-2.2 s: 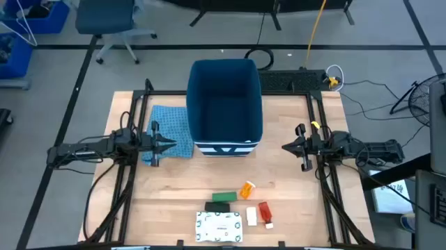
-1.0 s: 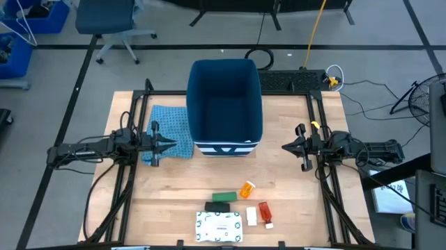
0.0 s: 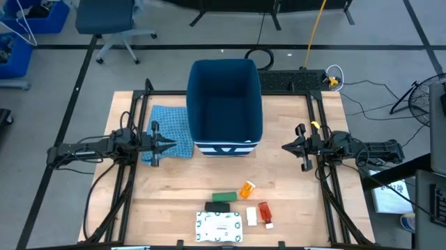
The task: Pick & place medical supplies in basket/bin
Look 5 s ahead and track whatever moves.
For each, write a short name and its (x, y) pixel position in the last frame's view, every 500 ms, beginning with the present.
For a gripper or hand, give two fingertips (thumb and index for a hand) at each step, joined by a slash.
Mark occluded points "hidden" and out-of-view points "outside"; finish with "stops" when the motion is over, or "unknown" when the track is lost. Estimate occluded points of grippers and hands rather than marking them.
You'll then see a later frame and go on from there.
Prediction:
robot's right gripper: (281, 149)/(281, 149) (281, 149)/(281, 149) (281, 149)/(281, 149) (281, 149)/(281, 149) (281, 149)/(281, 149) (281, 149)/(281, 149) (290, 141)/(290, 141) (270, 147)/(270, 146) (239, 162)/(239, 159) (236, 187)/(231, 174) (245, 196)/(237, 185)

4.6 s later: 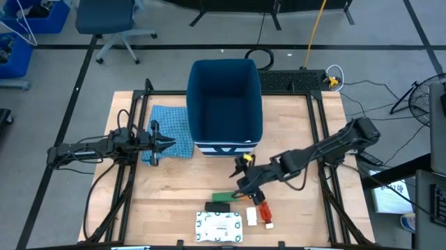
orange pill bottle: (247, 190) hidden hidden (245, 190) (245, 183) (263, 166) (283, 159) (284, 149) (254, 120) (225, 95) (213, 96)
human hand: outside outside outside outside outside (1, 32)/(9, 34) (49, 55)/(56, 58) (59, 122)/(66, 127) (56, 126)/(63, 131) (47, 137)/(57, 140) outside
robot's right gripper: (237, 192)/(231, 179) (246, 196)/(238, 185) (251, 194)/(242, 184) (247, 194)/(242, 186) (246, 189)/(241, 181) (265, 170)/(261, 161) (285, 163)/(281, 154) (284, 153)/(281, 144) (253, 124)/(254, 114) (219, 86)/(221, 77) (212, 101)/(212, 94)

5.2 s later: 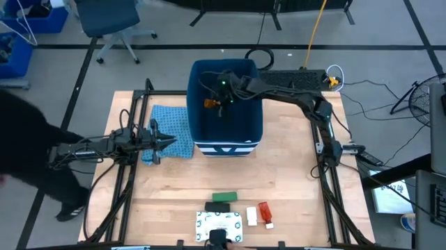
orange pill bottle: (213, 103) (217, 115) (218, 108) (219, 101) stops
robot's right gripper: (212, 107)/(213, 101) (217, 119)/(218, 113) (217, 113)/(218, 105) (216, 101)/(218, 90) (247, 81)/(249, 75) (276, 115)/(276, 115) (272, 146)/(272, 146) (273, 155)/(273, 155) (272, 157)/(272, 157) (268, 152)/(268, 152) (245, 175)/(245, 172)

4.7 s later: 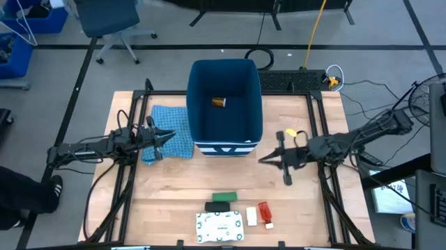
white pill bottle: (252, 216) (252, 216) (252, 216) (252, 216) (251, 217) (251, 217) (249, 207) (247, 193) (262, 166) (276, 153) (277, 145)
robot's right gripper: (258, 162)/(258, 161) (250, 191)/(247, 186) (253, 210)/(244, 199) (256, 217)/(246, 208) (257, 218)/(247, 211) (256, 217)/(245, 213) (247, 214)/(241, 209) (252, 194)/(248, 187) (268, 165)/(266, 157) (275, 159)/(273, 151) (276, 152)/(274, 144)

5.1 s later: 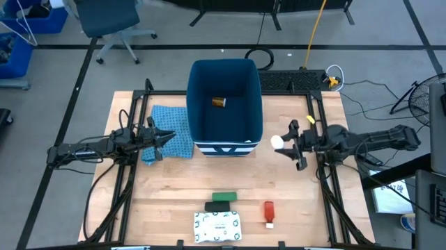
white pill bottle: (277, 142) (247, 103) (224, 87) (217, 91) (218, 98) (217, 100) (210, 91) (207, 91) (213, 102) (217, 107) (218, 106)
human hand: outside outside outside (236, 249)/(238, 241) (237, 249)/(239, 242) (236, 249)/(238, 243) (231, 248)/(230, 239) (230, 245)/(225, 233) (234, 245)/(230, 231) (237, 245)/(232, 230) (238, 245)/(233, 229)
robot's right gripper: (275, 148)/(273, 140) (247, 109)/(249, 100) (222, 92)/(224, 84) (220, 98)/(221, 91) (216, 107)/(216, 101) (223, 105)/(224, 98) (206, 87)/(208, 80) (212, 102)/(213, 96) (218, 113)/(218, 107) (217, 108)/(219, 100) (217, 95)/(219, 85)

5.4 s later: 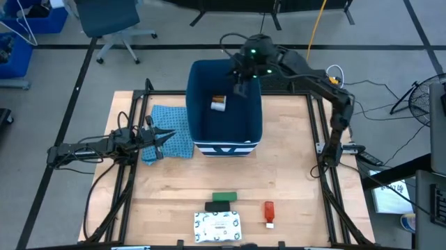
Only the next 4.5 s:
robot's left gripper: (174, 131)/(175, 133) (174, 131)/(175, 133) (174, 130)/(175, 132) (174, 131)/(175, 133) (166, 131)/(166, 133) (197, 154)/(197, 157) (223, 179)/(223, 182) (230, 186)/(230, 198) (233, 188)/(233, 202) (233, 190)/(232, 203)
robot's right gripper: (227, 80)/(228, 77) (239, 120)/(239, 120) (271, 139)/(271, 139) (274, 151)/(274, 151) (273, 145)/(273, 145) (273, 143)/(273, 143) (274, 149)/(274, 149) stops

